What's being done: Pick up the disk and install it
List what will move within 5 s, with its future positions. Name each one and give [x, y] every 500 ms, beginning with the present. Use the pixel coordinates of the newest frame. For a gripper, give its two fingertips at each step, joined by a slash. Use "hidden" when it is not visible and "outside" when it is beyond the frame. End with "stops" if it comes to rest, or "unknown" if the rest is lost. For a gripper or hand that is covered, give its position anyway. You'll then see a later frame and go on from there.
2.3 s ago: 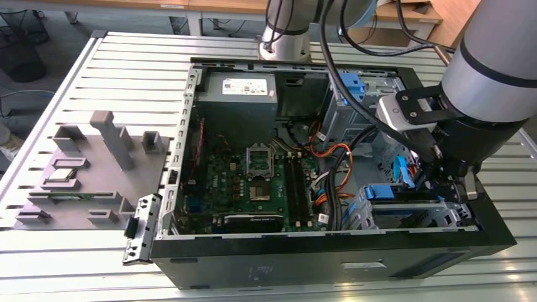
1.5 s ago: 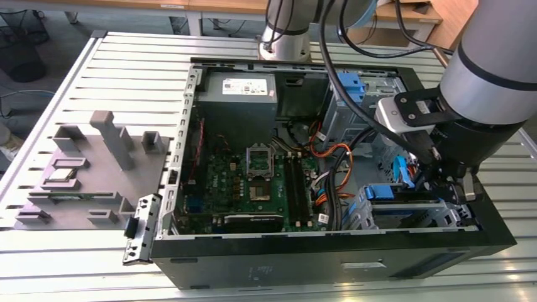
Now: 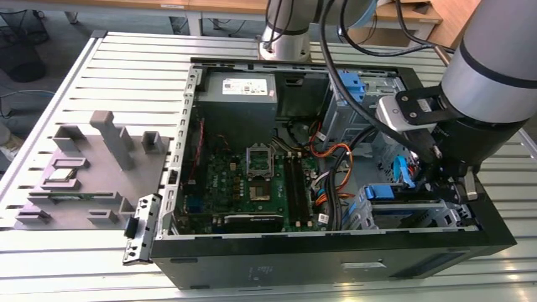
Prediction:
gripper: [424, 178]/[428, 187] [430, 171]/[434, 181] [436, 165]/[440, 174] [436, 164]/[441, 174] [430, 165]/[434, 175] [419, 167]/[423, 176] [410, 167]/[413, 177] stops

